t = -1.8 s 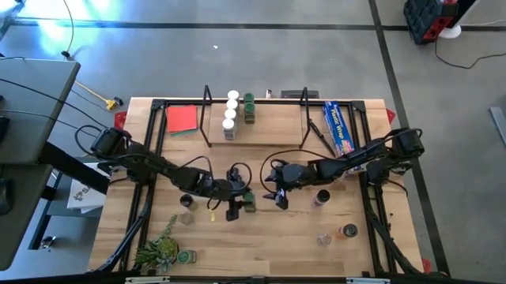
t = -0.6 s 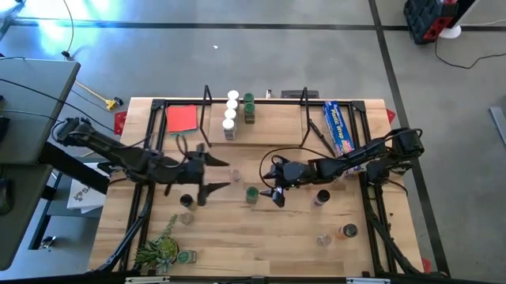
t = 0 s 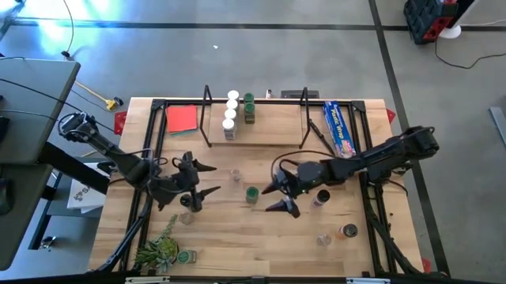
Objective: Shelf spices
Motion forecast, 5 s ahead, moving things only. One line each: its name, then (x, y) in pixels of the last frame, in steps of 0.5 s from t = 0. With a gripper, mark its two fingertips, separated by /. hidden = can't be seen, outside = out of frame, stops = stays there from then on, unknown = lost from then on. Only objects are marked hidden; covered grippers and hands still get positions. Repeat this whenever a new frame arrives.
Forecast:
green-lidded spice jar: (251, 196) (251, 196) (251, 195) (252, 189) (252, 155) (249, 127) (248, 125) (248, 126) (249, 128) (249, 126) (250, 124)
robot's left gripper: (217, 169)/(221, 186) (218, 168)/(222, 185) (218, 167)/(222, 184) (218, 168)/(222, 185) (219, 167)/(223, 184) (212, 145)/(218, 162) (212, 139)/(218, 156) stops
robot's right gripper: (267, 210)/(262, 195) (258, 196)/(261, 178) (243, 203)/(247, 186) (245, 198)/(248, 188) (245, 156)/(247, 146) (241, 131)/(243, 123) (241, 127)/(243, 116) (241, 135)/(242, 123) (244, 143)/(244, 142) (248, 134)/(248, 133) (247, 133)/(248, 132)

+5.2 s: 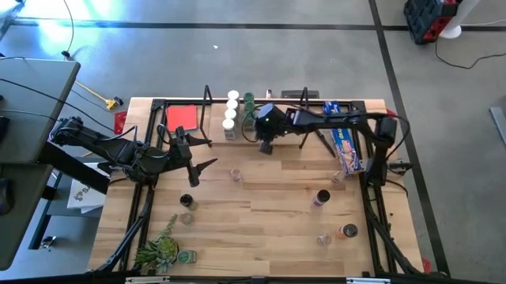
robot's left gripper: (212, 141)/(218, 158) (212, 141)/(218, 158) (212, 141)/(218, 158) (212, 139)/(218, 157) (212, 139)/(218, 156) (212, 139)/(218, 156) (212, 139)/(218, 156) (212, 140)/(218, 157) (212, 149)/(216, 167) (199, 206)/(196, 222) (176, 250)/(174, 266)
robot's right gripper: (256, 134)/(257, 133) (255, 116)/(256, 115) (260, 118)/(261, 117) (255, 129)/(255, 128) (252, 127)/(253, 126) (241, 136)/(241, 135) (239, 127)/(240, 126) (239, 124)/(239, 123) (239, 149)/(239, 147) (248, 171)/(249, 170) (251, 187)/(251, 185)

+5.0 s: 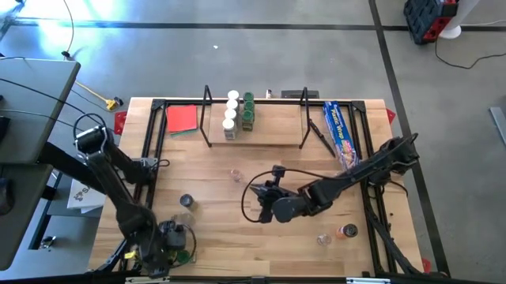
green-lidded spice jar: (187, 257) (191, 250) (197, 243) (204, 235) (207, 232) (207, 232) (208, 232) (228, 213) hidden hidden hidden
robot's left gripper: (176, 250)/(174, 266) (193, 246)/(192, 262) (204, 230)/(206, 246) (224, 208)/(227, 225) (197, 227)/(197, 244) (204, 223)/(205, 240) (210, 225)/(212, 240) (225, 218)/(225, 230) (256, 155)/(254, 166) (252, 130)/(251, 141) (250, 125)/(249, 136)
robot's right gripper: (251, 187)/(251, 185) (251, 187)/(251, 186) (251, 192)/(252, 190) (252, 195)/(253, 194) (252, 195)/(253, 194) (252, 195)/(253, 194) (253, 195)/(253, 194) (260, 199)/(260, 197) (279, 199)/(280, 197) stops

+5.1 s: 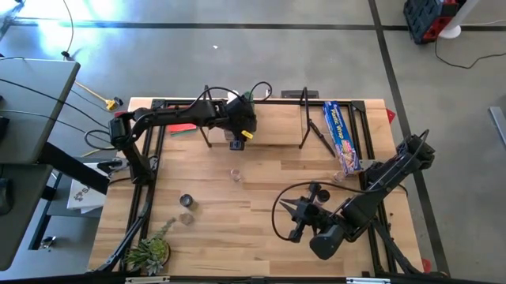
robot's left gripper: (250, 124)/(249, 135) (249, 124)/(249, 135) (249, 124)/(248, 135) (249, 121)/(248, 135) (248, 121)/(248, 135) (239, 109)/(240, 122) (242, 114)/(242, 119) (243, 114)/(244, 118) (244, 112)/(245, 117) stops

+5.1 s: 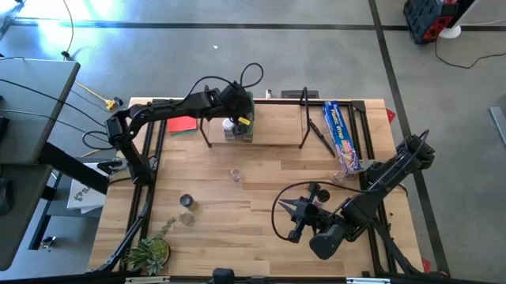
robot's left gripper: (246, 109)/(247, 113) (245, 110)/(246, 114) (249, 109)/(250, 113) (248, 109)/(249, 113) (248, 110)/(249, 114) (250, 113)/(251, 114) (251, 111)/(252, 114) (250, 105)/(251, 110) (242, 104)/(244, 110) (225, 113)/(227, 118) (195, 132)/(197, 137)
robot's right gripper: (280, 202)/(280, 201) (280, 202)/(280, 201) (280, 202)/(280, 201) (280, 202)/(280, 201) (280, 202)/(280, 201) (280, 202)/(280, 201) (280, 202)/(280, 201) (280, 211)/(280, 209) (289, 242)/(289, 240) (263, 228)/(263, 226) (256, 180)/(256, 178)

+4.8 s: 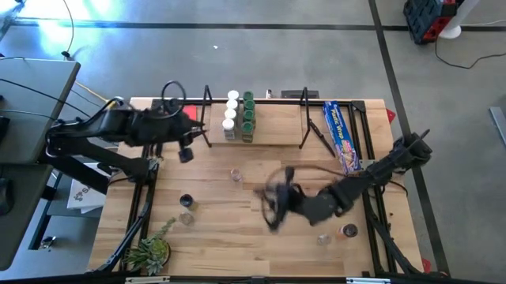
robot's left gripper: (206, 124)/(208, 130) (187, 135)/(189, 140) (187, 139)/(189, 144) (187, 138)/(189, 143) (187, 141)/(189, 146) (192, 146)/(194, 152) (197, 151)/(199, 156) (198, 152)/(199, 157) (197, 157)/(199, 162) (197, 157)/(199, 163) (197, 151)/(199, 156)
robot's right gripper: (253, 192)/(254, 190) (247, 168)/(247, 167) (242, 142)/(242, 141) (244, 139)/(244, 138) (251, 162)/(252, 161) (297, 210)/(297, 210) (330, 211)/(331, 204) (335, 208)/(337, 190) (329, 208)/(330, 191) (322, 205)/(324, 191) (299, 188)/(302, 178)

